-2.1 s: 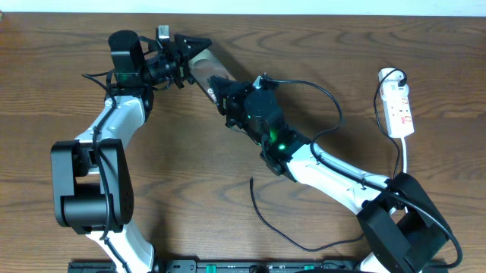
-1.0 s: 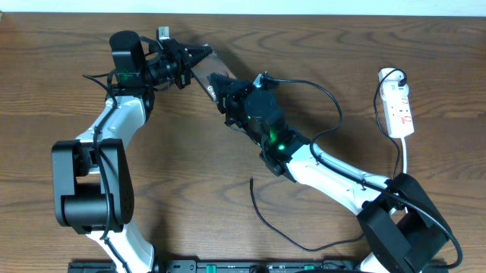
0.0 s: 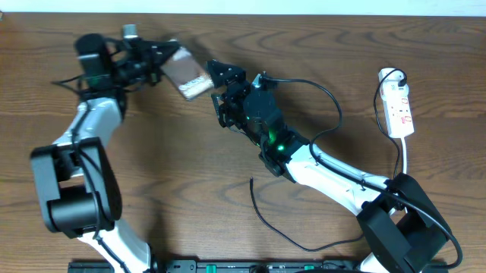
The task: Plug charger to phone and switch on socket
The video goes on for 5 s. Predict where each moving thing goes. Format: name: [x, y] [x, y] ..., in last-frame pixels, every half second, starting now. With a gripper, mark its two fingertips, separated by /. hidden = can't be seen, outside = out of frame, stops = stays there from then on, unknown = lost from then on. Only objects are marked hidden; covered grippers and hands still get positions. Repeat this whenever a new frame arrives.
Galaxy smartphone: [185, 71] [147, 76] [147, 79] stops
black charger cable: [360, 237] [360, 237] [360, 237] [360, 237] [360, 237] [360, 237] [360, 237] [360, 237] [360, 237] [355, 232] [342, 217]
robot's left gripper: [179, 47]/[179, 46] [142, 48]/[141, 47] stops
robot's right gripper: [209, 65]/[212, 93] [208, 71]/[222, 83] [227, 103]/[245, 112] [231, 146]/[250, 151] [241, 179]/[266, 179] [238, 182]/[261, 182] [239, 187]/[259, 188] [243, 189]/[254, 189] [245, 190]/[252, 190] [248, 190]/[248, 190] [210, 169]/[210, 169]

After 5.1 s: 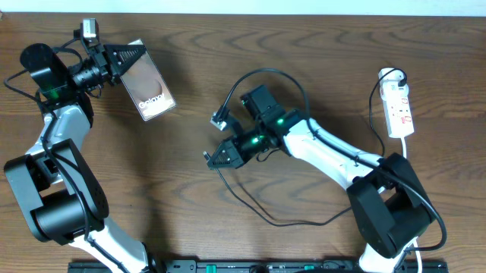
Galaxy smartphone: [147, 80] [147, 80] [148, 80] [154, 80] [165, 80] [169, 80] [171, 80] stops
black charger cable: [339, 215] [328, 202] [321, 198] [319, 195] stops
robot's left gripper: [144, 50]/[144, 50] [144, 50]/[144, 50] [144, 50]/[144, 49] [156, 50]/[156, 49] [165, 51]/[165, 50] [170, 51]/[170, 50] [173, 51]/[173, 50] stops
robot's right gripper: [210, 164]/[210, 164] [196, 144]/[196, 144] [189, 137]/[189, 137] [188, 135]/[188, 135] [188, 134]/[188, 134] [189, 131]/[189, 131] [189, 129]/[189, 129] stops

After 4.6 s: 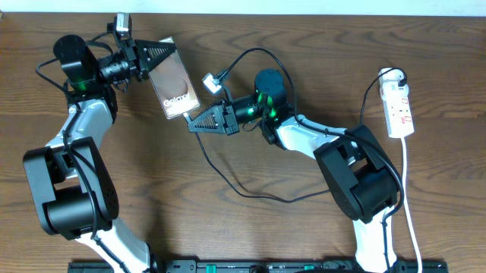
Galaxy smartphone: [173, 78] [174, 78] [175, 78] [176, 77] [178, 77] [180, 77] [181, 77] [181, 77] [181, 79] [182, 84] [172, 83]
robot's left gripper: [174, 49]/[174, 48] [174, 49]/[174, 48] [177, 47]/[177, 46] [179, 48]/[179, 48] [179, 48]/[179, 48] [184, 49]/[184, 48] [184, 48]/[184, 48] [184, 48]/[184, 47] [183, 47]/[183, 46] [190, 55]/[190, 54] [177, 53]/[177, 53]
robot's right gripper: [190, 127]/[190, 127] [190, 127]/[190, 127] [190, 125]/[190, 125] [190, 126]/[190, 126] [191, 126]/[191, 126] [192, 125]/[192, 125] [193, 124]/[193, 124] [193, 122]/[193, 122] [194, 121]/[194, 120] [196, 109]/[198, 104] [202, 104]/[204, 99]

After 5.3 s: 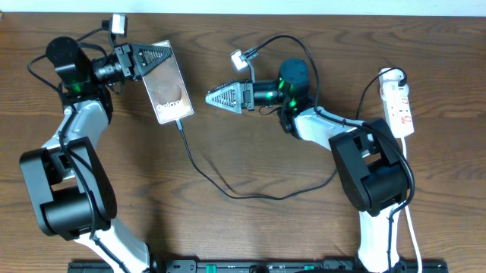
Galaxy smartphone: [167, 83] [170, 88] [171, 88] [172, 90] [173, 93] [173, 108] [173, 126] [170, 137] [170, 139] [169, 142] [168, 144]
black charger cable: [311, 190] [311, 190] [311, 191] [312, 193] [314, 194] [315, 200] [314, 205] [313, 206] [313, 208] [314, 210] [314, 212]
robot's left gripper: [170, 52]/[170, 52] [174, 63]/[174, 62] [174, 63]/[174, 62] [169, 53]/[169, 53] [164, 66]/[164, 65] [167, 91]/[168, 90] [168, 107]/[169, 107] [164, 118]/[165, 117] [163, 120]/[165, 118] [163, 123]/[169, 116] [159, 129]/[171, 116]
robot's right gripper: [208, 99]/[210, 94] [221, 93]/[227, 96] [237, 96]/[261, 99] [255, 88]/[285, 87] stops

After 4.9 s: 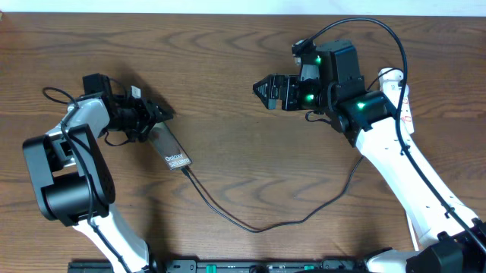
robot's left gripper: [160, 129]/[170, 117] [158, 130]/[172, 114] [156, 137]/[171, 120] [154, 140]/[170, 123] [153, 143]/[169, 126] [152, 144]/[169, 127] [148, 134]/[164, 117] stops

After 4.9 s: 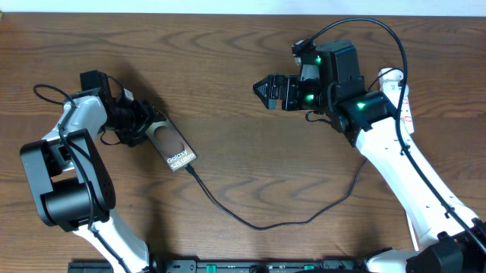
robot's left gripper: [148, 136]/[163, 120] [148, 136]/[163, 120] [148, 138]/[164, 122] [148, 139]/[163, 123] [144, 140]/[163, 122] [134, 126]/[156, 106] [143, 98]/[170, 89] [155, 95]/[184, 89] stops
robot's right gripper: [255, 88]/[286, 87] [255, 88]/[286, 87] [255, 88]/[286, 87] [255, 88]/[286, 87] [256, 87]/[287, 87] [257, 87]/[288, 87] [297, 72]/[326, 82] [409, 62]/[438, 86] [426, 98]/[451, 121] [422, 99]/[444, 121] [403, 84]/[429, 98]

